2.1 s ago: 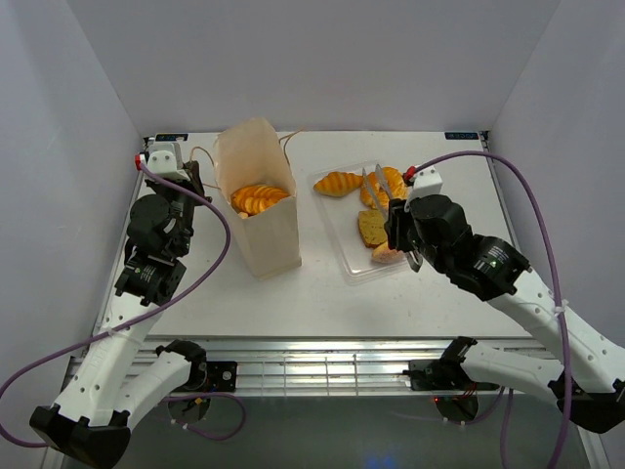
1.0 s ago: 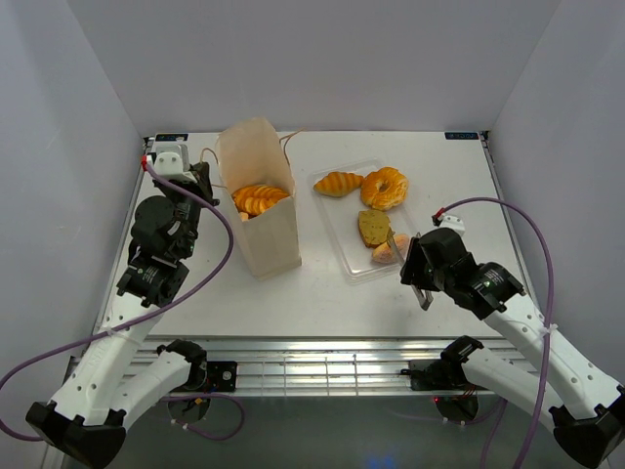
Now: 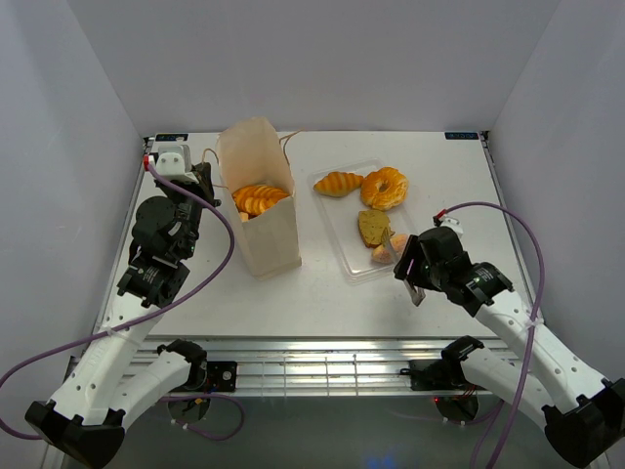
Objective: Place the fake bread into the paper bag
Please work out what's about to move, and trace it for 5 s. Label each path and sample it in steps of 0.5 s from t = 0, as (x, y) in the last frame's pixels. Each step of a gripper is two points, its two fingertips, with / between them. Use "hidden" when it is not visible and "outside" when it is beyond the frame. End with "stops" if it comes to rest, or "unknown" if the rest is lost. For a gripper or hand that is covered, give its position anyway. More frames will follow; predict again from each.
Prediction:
metal tongs: (404, 266) (402, 264) (405, 262) (405, 220) (399, 154) (296, 169) (290, 197) (298, 190) (353, 202) (390, 253) (399, 260)
small oval bread roll: (391, 248) (390, 248) (387, 247) (378, 198) (360, 124) (252, 159) (251, 192) (250, 209) stops
robot's right gripper: (396, 269)/(417, 275) (395, 268)/(409, 273) (397, 271)/(408, 274) (406, 236)/(416, 238) (398, 166)/(407, 164) (299, 181)/(306, 175) (294, 210)/(304, 202) (301, 204)/(315, 193) (364, 209)/(379, 201) (382, 261)/(398, 259) (392, 263)/(409, 265)

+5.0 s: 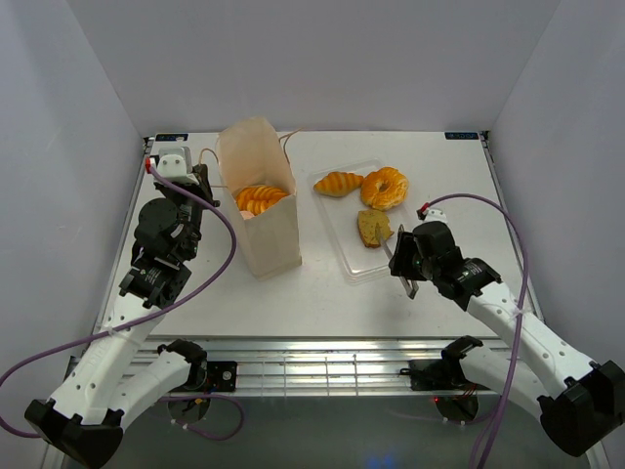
metal tongs: (399, 260) (394, 257) (395, 258) (394, 248) (400, 201) (379, 139) (311, 153) (309, 147) (361, 146) (418, 199) (420, 203)
brown bread slice: (374, 228) (374, 228) (371, 226) (368, 221) (360, 159) (316, 88) (251, 133) (243, 186) stops
robot's right gripper: (391, 263)/(408, 265) (386, 259)/(403, 262) (388, 262)/(398, 263) (390, 253)/(395, 254) (397, 210)/(402, 210) (379, 154)/(383, 151) (313, 166)/(316, 164) (302, 160)/(317, 152) (366, 151)/(382, 146) (413, 205)/(430, 209) (413, 205)/(430, 212)

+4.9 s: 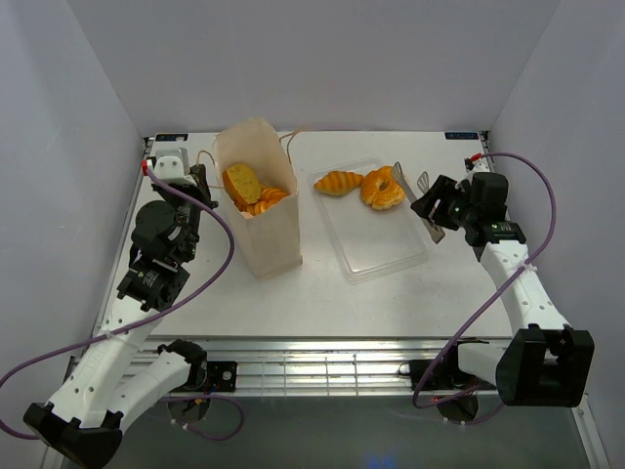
metal tongs: (420, 202) (418, 204) (413, 204) (411, 201) (420, 179) (379, 141) (312, 154) (300, 160) (307, 151) (344, 151) (383, 194)
ring-shaped bread: (384, 188) (384, 188) (384, 188) (383, 184) (389, 153) (328, 103) (266, 124) (260, 138) (259, 165) (258, 183) (257, 184)
robot's right gripper: (413, 205)/(430, 212) (411, 206)/(427, 214) (406, 207)/(421, 215) (406, 207)/(413, 211) (417, 183)/(425, 186) (389, 145)/(399, 143) (308, 166)/(318, 161) (297, 168)/(308, 163) (289, 169)/(310, 158) (345, 156)/(366, 148) (379, 202)/(397, 201)

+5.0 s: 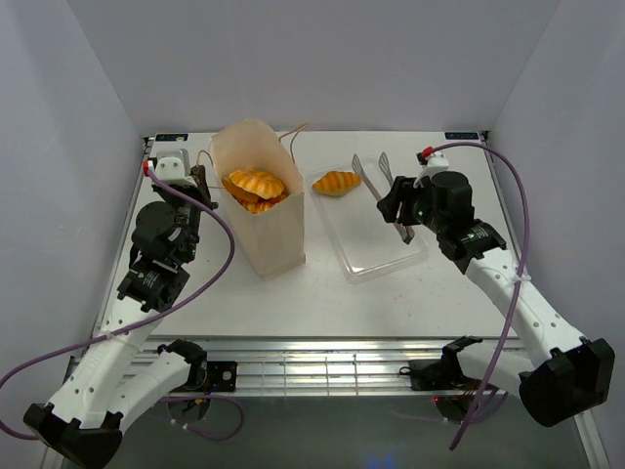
metal tongs: (386, 196) (368, 197) (358, 186) (358, 199) (358, 200) (358, 185) (369, 171) (378, 149) (348, 174) (313, 204) (307, 191)
striped croissant: (336, 183) (336, 183) (336, 183) (338, 182) (338, 181) (341, 171) (350, 148) (357, 114) (324, 141) (287, 175) (285, 188)
robot's right gripper: (378, 203)/(396, 202) (361, 213)/(379, 209) (353, 193)/(370, 188) (356, 207)/(365, 204) (355, 209)/(362, 207) (357, 191)/(362, 190) (369, 176)/(373, 175) (379, 159)/(384, 157) (351, 134)/(355, 131) (308, 207)/(313, 202) (308, 201)/(317, 193)

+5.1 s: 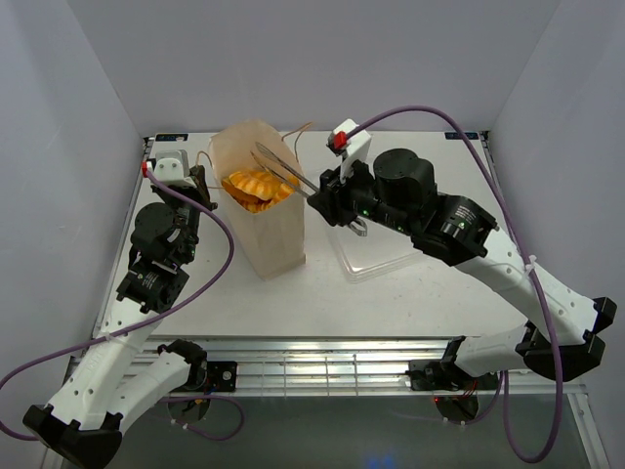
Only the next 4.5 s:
metal tongs: (307, 189) (375, 163) (429, 195) (442, 210) (445, 218) (447, 223) stops
robot's left gripper: (201, 165)/(201, 165) (197, 166)/(197, 166) (197, 166)/(197, 166) (197, 166)/(197, 166) (197, 166)/(197, 166) (198, 167)/(198, 167) (192, 168)/(205, 166) (161, 170)/(203, 164) (142, 232)/(178, 214) (159, 238)/(194, 223)
robot's right gripper: (308, 198)/(317, 190) (371, 171)/(384, 166) (426, 207)/(437, 209) (435, 210)/(448, 215) (440, 219)/(454, 224) (438, 228)/(454, 236) (437, 208)/(459, 218) (405, 184)/(433, 187) (405, 202)/(436, 203) (405, 213)/(435, 214)

